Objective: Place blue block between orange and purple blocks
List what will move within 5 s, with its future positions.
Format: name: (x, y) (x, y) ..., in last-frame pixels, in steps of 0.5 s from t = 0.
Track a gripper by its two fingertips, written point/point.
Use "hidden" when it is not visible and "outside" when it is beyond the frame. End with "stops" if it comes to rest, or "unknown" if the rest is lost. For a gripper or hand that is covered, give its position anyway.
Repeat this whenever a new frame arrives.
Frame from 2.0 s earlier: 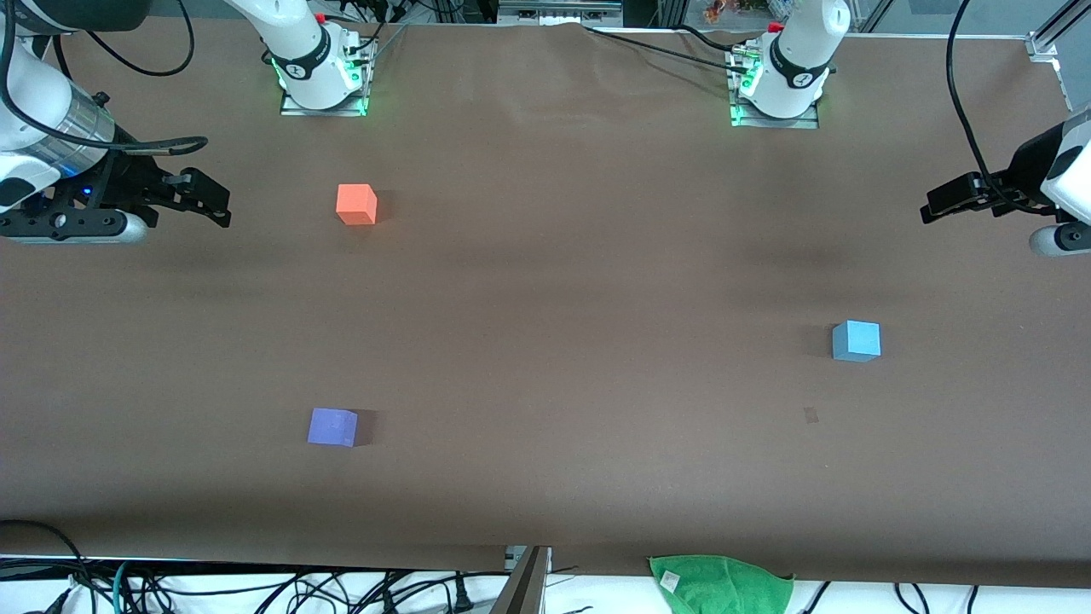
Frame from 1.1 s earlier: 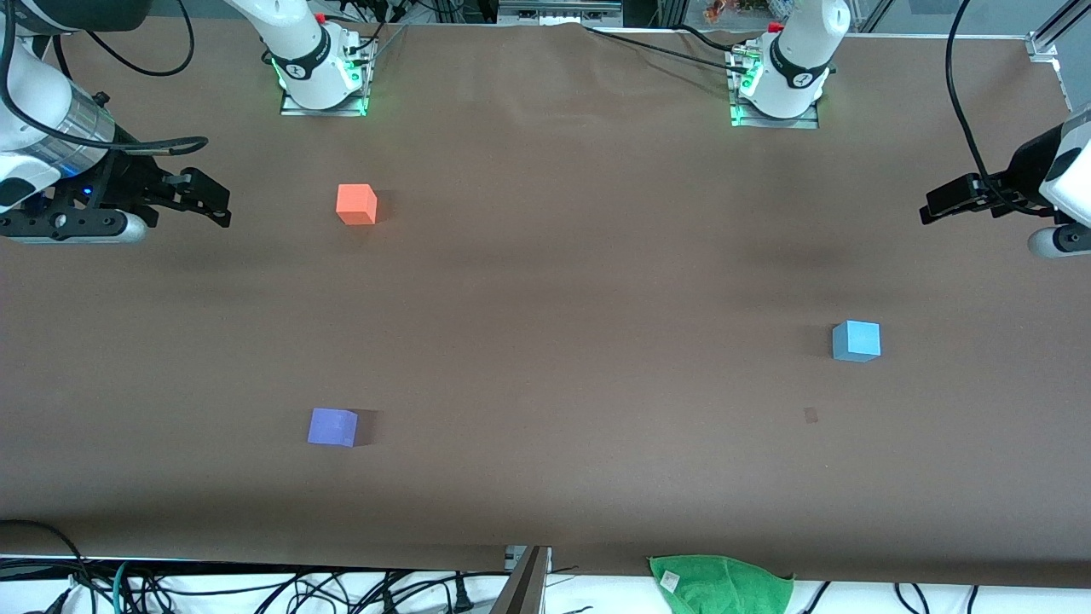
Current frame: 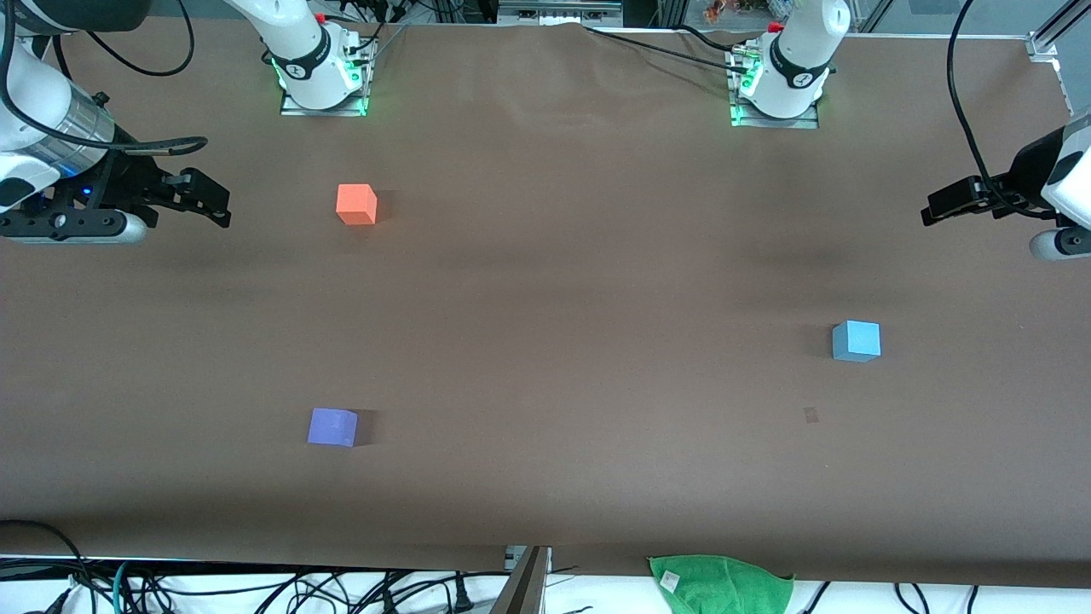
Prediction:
light blue block: (856, 341) (856, 341) (856, 341) (856, 341) (856, 341) (856, 341) (855, 341) (851, 342) (806, 339) (714, 335) (632, 335)
robot's left gripper: (926, 218)/(990, 211) (918, 231)/(980, 225) (928, 256)/(988, 253) (895, 321)/(946, 324) (869, 341)/(915, 347) (850, 341)/(894, 347) (842, 340)/(886, 346) (841, 342)/(868, 346) (818, 345)/(847, 348) (659, 319)/(690, 317) (545, 303)/(577, 301)
robot's right gripper: (155, 220)/(221, 220) (155, 220)/(221, 220) (155, 220)/(221, 220) (155, 220)/(221, 220) (155, 220)/(221, 220) (155, 220)/(221, 220) (153, 220)/(219, 220) (153, 220)/(219, 220) (152, 220)/(218, 220) (153, 222)/(219, 223) (171, 235)/(235, 235)

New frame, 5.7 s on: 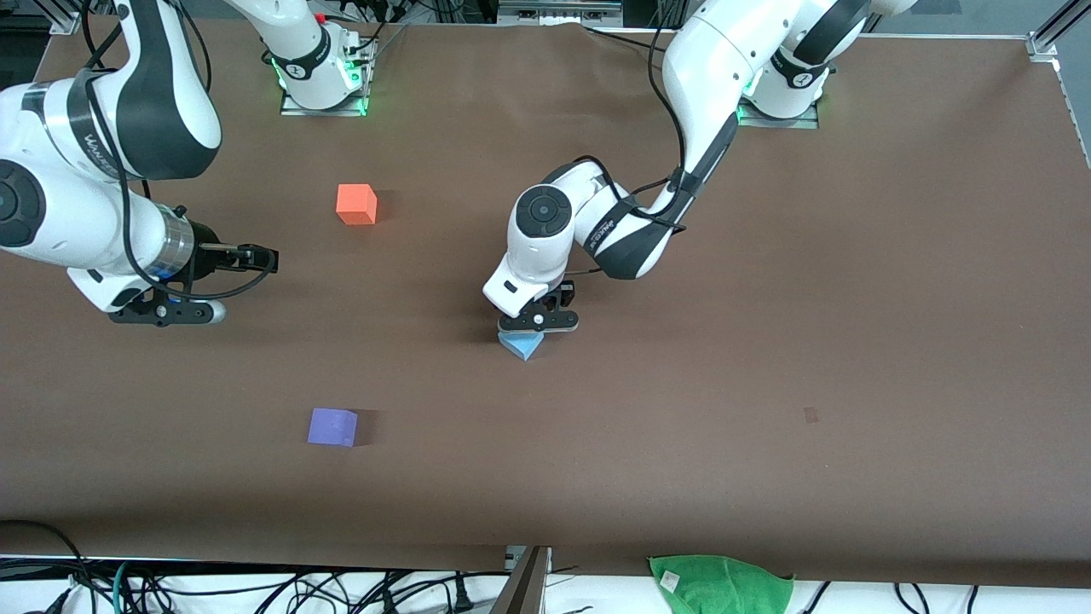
light blue block: (522, 336) (522, 336) (522, 336) (522, 336) (522, 336) (524, 335) (527, 335) (510, 340) (468, 350) (389, 324) (349, 287)
robot's left gripper: (511, 308)/(545, 306) (510, 318)/(557, 314) (577, 358)/(628, 349) (715, 353)/(774, 352) (859, 314)/(924, 317) (902, 242)/(970, 243) (910, 229)/(974, 227) (896, 216)/(962, 218) (893, 219)/(958, 221) stops
robot's right gripper: (213, 264)/(270, 265) (216, 264)/(273, 264) (273, 285)/(328, 285) (441, 332)/(483, 349) (495, 330)/(532, 353) (502, 334)/(536, 356) (500, 329)/(536, 351) (507, 326)/(542, 348) (470, 350)/(499, 357) (356, 327)/(387, 323) (331, 296)/(360, 293)

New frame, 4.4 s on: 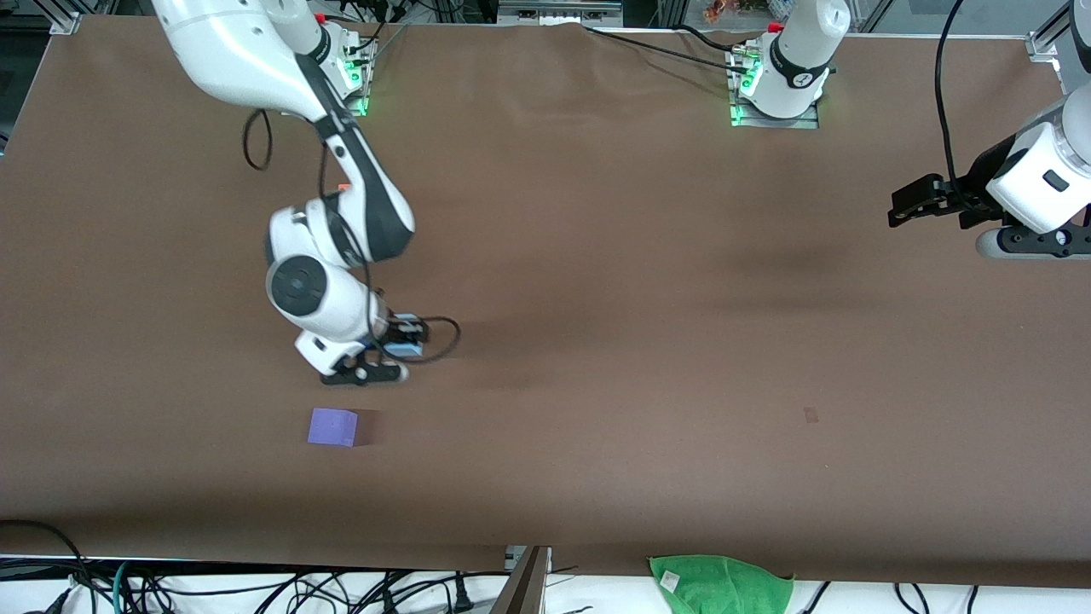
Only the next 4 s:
light blue block: (401, 336) (357, 294) (345, 292) stops
robot's right gripper: (381, 341)/(413, 339) (334, 296)/(364, 293) (319, 300)/(359, 298) (314, 309)/(359, 308) (292, 313)/(339, 312) (219, 244)/(281, 239) (168, 215)/(232, 210) (157, 220)/(221, 215) (129, 224)/(199, 220)

